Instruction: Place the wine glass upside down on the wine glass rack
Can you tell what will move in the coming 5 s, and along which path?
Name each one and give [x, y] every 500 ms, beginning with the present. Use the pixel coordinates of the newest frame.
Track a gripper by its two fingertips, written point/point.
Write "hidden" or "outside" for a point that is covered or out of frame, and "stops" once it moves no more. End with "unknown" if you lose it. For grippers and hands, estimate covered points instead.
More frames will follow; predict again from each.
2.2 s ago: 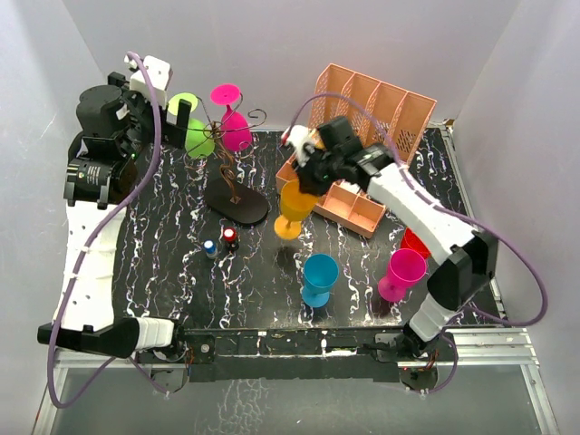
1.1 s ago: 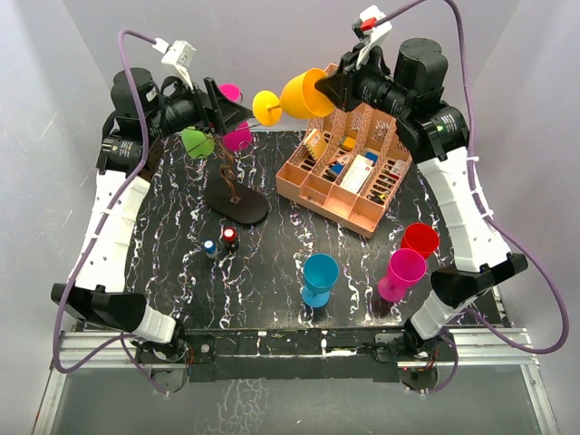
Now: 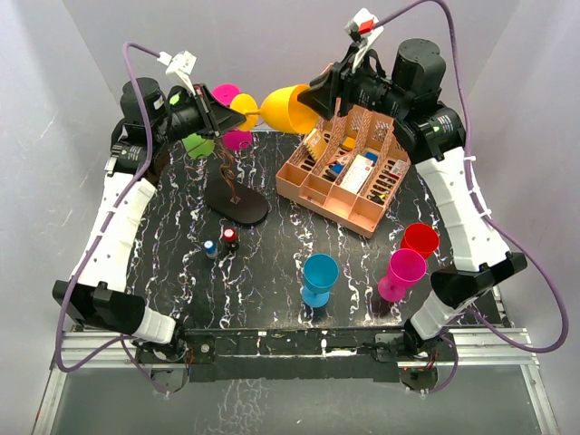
yellow-orange wine glass: [279, 110] [207, 110] [131, 133] [147, 175] [172, 174] [190, 170] [190, 161] [186, 162] [184, 164] [185, 168] [186, 169]
robot's left gripper: [244, 116]/[245, 116] [153, 90]/[155, 91] [65, 121]/[67, 122] [109, 144]/[110, 146] [153, 138]/[154, 140] [173, 129]/[173, 130] [169, 121]/[170, 123] [164, 124]/[164, 125] [158, 124]/[159, 126] [162, 133]/[163, 136] [167, 132]/[171, 140]
robot's right gripper: [299, 94]/[310, 83] [312, 107]/[336, 81] [312, 113]/[337, 88] [311, 122]/[334, 97] [311, 125]/[334, 100] [310, 128]/[333, 104] stops

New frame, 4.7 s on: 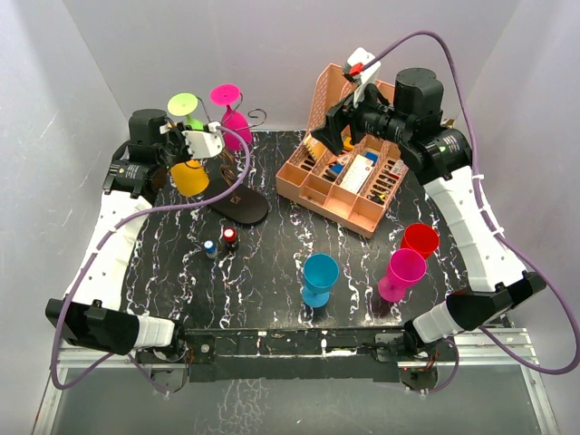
blue wine glass: [319, 279] [319, 279] [319, 279] [319, 279] [319, 279] [319, 279] [316, 263] [307, 214] [297, 165] [288, 124] [285, 125]
robot's left gripper: [166, 135]/[167, 138] [166, 128]/[171, 140] [167, 129]/[174, 146] [158, 136]/[170, 162] [134, 122]/[165, 151] [126, 121]/[159, 147] [122, 117]/[160, 141] [151, 114]/[192, 132] [207, 110]/[231, 122] [241, 122]/[251, 125] [246, 126]/[250, 127]
robot's right gripper: [312, 131]/[335, 107] [313, 130]/[336, 105] [313, 134]/[337, 108] [321, 170]/[338, 141] [326, 251]/[328, 222] [320, 263]/[322, 244] [320, 254]/[320, 252] [318, 169]/[319, 167] [325, 100]/[327, 98] [308, 107]/[310, 105] [306, 105]/[308, 103]

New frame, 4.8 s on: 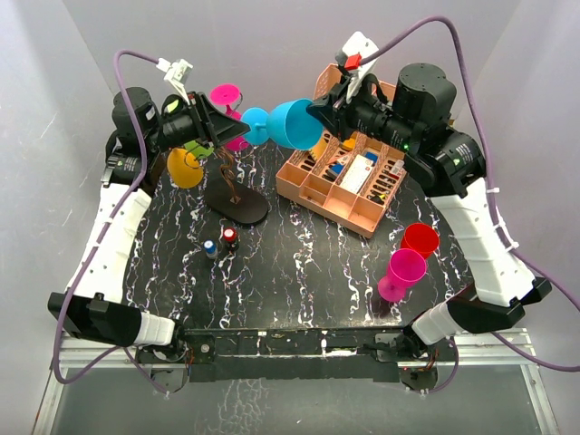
yellow-orange wine glass: [184, 162] [184, 162] [184, 162] [184, 162] [184, 162] [184, 162] [184, 162] [184, 162] [184, 162] [183, 164] [176, 173]
blue wine glass: [285, 125] [285, 124] [273, 135] [254, 152] [236, 172] [230, 181] [222, 181] [212, 180] [205, 186] [205, 190] [210, 191]
pink wine glass: [233, 121] [233, 121] [233, 121] [233, 121] [233, 121] [233, 121] [233, 121] [233, 121] [233, 121] [231, 121] [221, 122]
robot's left gripper: [245, 125]/[250, 126] [248, 128]/[249, 128] [243, 129]/[243, 129] [206, 132]/[208, 133] [191, 144]/[192, 146] [202, 146]/[203, 147] [199, 145]/[200, 146] [189, 144]/[189, 145] [182, 149]/[182, 151] [182, 154]/[183, 156] [190, 154]/[191, 156]
robot's right gripper: [306, 107]/[308, 105] [306, 106]/[308, 103] [306, 123]/[325, 100] [341, 116]/[369, 89] [349, 115]/[377, 90] [349, 122]/[376, 98] [349, 126]/[376, 102] [349, 127]/[376, 103] [350, 128]/[377, 104] [349, 129]/[375, 105] [348, 133]/[374, 108]

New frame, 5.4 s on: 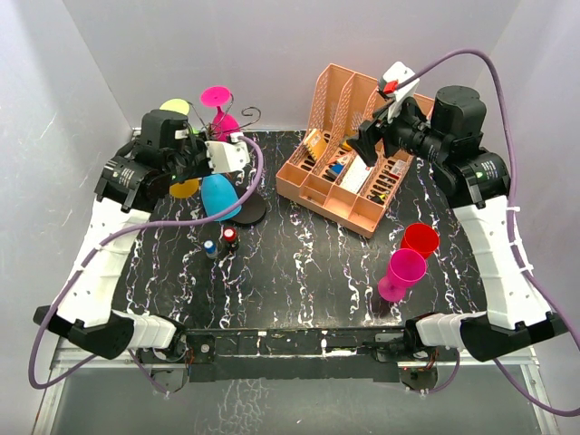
red wine glass: [417, 245] [417, 245] [417, 245] [417, 245] [417, 245] [417, 245] [417, 245] [414, 243] [427, 214] [417, 160] [374, 125]
robot's left gripper: [199, 152]/[200, 154] [201, 154]/[202, 158] [200, 155]/[202, 163] [199, 157]/[203, 169] [201, 159]/[207, 179] [200, 156]/[215, 193] [197, 148]/[217, 188] [196, 147]/[217, 186] [195, 147]/[217, 186] [186, 128]/[218, 161] [206, 107]/[238, 130]
robot's right gripper: [348, 138]/[373, 114] [362, 153]/[388, 129] [365, 158]/[392, 134] [368, 164]/[394, 141] [374, 167]/[402, 145] [413, 197]/[444, 185] [424, 228]/[445, 221] [426, 237]/[433, 235] [439, 215]/[441, 214] [438, 148]/[441, 148] [396, 112]/[398, 111]

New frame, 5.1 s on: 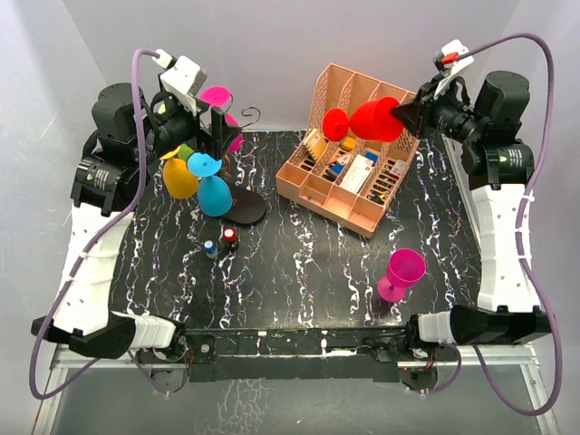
red wine glass: [368, 121] [328, 114] [325, 113] [322, 115] [314, 120] [285, 99] [266, 77] [274, 93] [271, 113] [264, 122] [258, 127]
robot's left gripper: [210, 106]/[241, 127] [250, 107]/[271, 113] [269, 119]/[282, 121] [281, 122]/[284, 123] [278, 121]/[279, 121] [237, 91]/[239, 91] [221, 61]/[223, 62] [239, 69]/[240, 70] [248, 90]/[249, 91] [241, 93]/[242, 95] [235, 100]/[236, 101]
robot's right gripper: [391, 109]/[393, 108] [356, 99]/[357, 98] [351, 99]/[352, 98] [350, 99]/[351, 98] [346, 108]/[356, 98] [356, 118]/[380, 98] [356, 123]/[379, 102] [355, 126]/[378, 106] [352, 131]/[374, 110] stops

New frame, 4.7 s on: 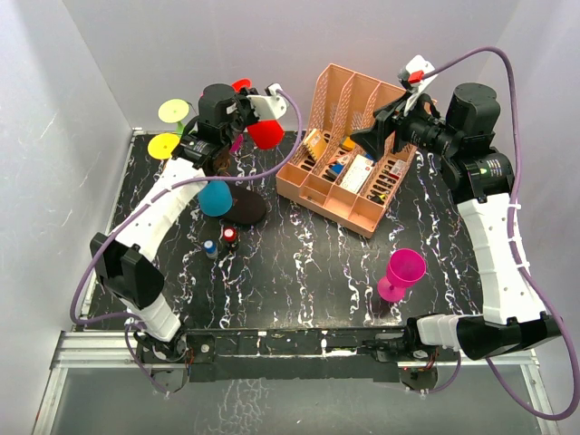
red wine glass: [260, 122] [257, 129] [254, 136] [259, 143] [265, 145] [267, 142] [267, 138] [261, 140] [254, 143] stops
robot's left gripper: [238, 95]/[238, 96] [233, 100]/[233, 102] [231, 107]/[232, 109] [238, 115]/[238, 116] [246, 115]/[246, 116] [250, 113]/[251, 114] [246, 106]/[247, 108] [243, 111]/[245, 114] [242, 111]/[244, 116] [238, 114]/[241, 121] [235, 112]/[240, 123]

